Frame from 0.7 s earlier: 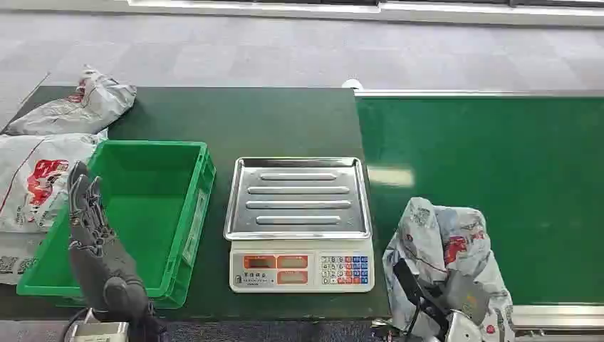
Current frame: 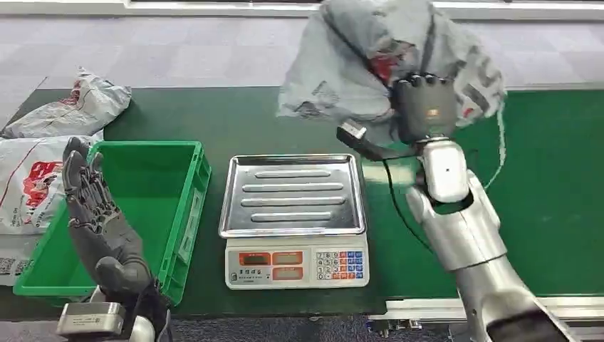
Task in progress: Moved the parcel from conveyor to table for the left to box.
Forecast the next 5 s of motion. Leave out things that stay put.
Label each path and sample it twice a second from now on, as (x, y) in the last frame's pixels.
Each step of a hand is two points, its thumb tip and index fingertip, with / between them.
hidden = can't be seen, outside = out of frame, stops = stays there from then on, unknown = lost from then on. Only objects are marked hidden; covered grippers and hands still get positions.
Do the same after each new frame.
grey plastic parcel with red print: (392, 62) (338, 68) (284, 73) (275, 50) (280, 77) (273, 151) (275, 205) (288, 198) (296, 169) (300, 167) (305, 167)
left robot hand: (104, 266)/(74, 142) (94, 270)/(59, 146) (84, 273)/(45, 150) (84, 270)/(46, 147) (83, 266)/(48, 145) (87, 254)/(55, 139) (98, 243)/(71, 135) (105, 249)/(75, 141) (98, 264)/(60, 152) (107, 260)/(67, 151) (162, 184)/(155, 110)
right robot hand: (382, 80)/(401, 66) (337, 80)/(350, 60) (292, 80)/(299, 54) (293, 52)/(290, 24) (304, 78)/(297, 44) (294, 154)/(290, 120) (293, 209)/(289, 178) (309, 190)/(304, 156) (316, 123)/(312, 92) (314, 87)/(308, 62) (422, 94)/(424, 62)

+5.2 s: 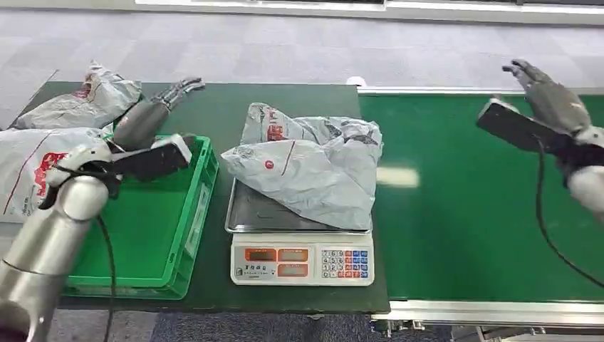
grey plastic parcel with red print: (308, 167) (304, 167) (328, 169) (307, 155) (256, 130) (205, 105) (133, 134) (119, 198) (132, 224) stops
left robot hand: (189, 140)/(203, 85) (231, 151)/(255, 111) (285, 202)/(309, 171) (276, 194)/(295, 167) (224, 146)/(237, 119) (172, 99)/(179, 71) (93, 122)/(96, 99) (98, 231)/(102, 204) (121, 279)/(80, 226) (125, 263)/(57, 190) (132, 251)/(68, 173)
right robot hand: (495, 104)/(503, 68) (491, 212)/(508, 162) (466, 218)/(480, 171) (454, 224)/(468, 178) (452, 230)/(466, 184) (449, 235)/(463, 190) (457, 248)/(472, 203) (469, 263)/(488, 217) (475, 272)/(499, 225) (478, 265)/(511, 219) (479, 254)/(520, 210)

